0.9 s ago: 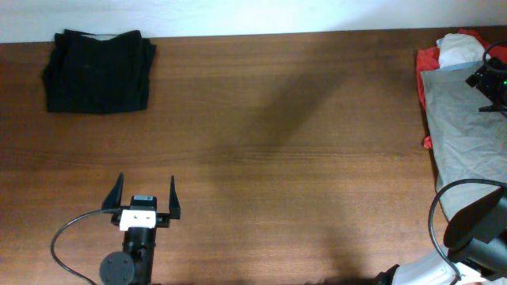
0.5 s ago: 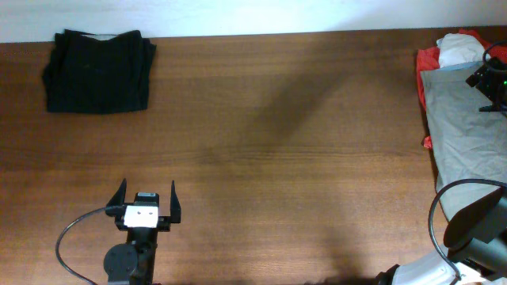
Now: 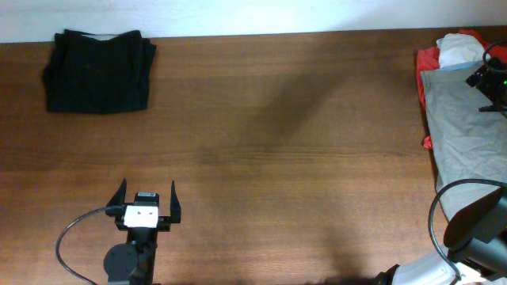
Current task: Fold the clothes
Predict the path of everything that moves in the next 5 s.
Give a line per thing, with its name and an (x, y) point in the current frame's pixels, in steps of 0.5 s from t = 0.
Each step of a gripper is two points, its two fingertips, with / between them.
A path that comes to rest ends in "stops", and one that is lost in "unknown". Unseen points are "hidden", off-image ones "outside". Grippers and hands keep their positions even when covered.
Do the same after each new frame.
right gripper: (479, 109)/(467, 82) (478, 108)/(466, 80) outside outside (392, 152)/(433, 161) (376, 161)/(417, 167) (363, 168)/(405, 172) stops

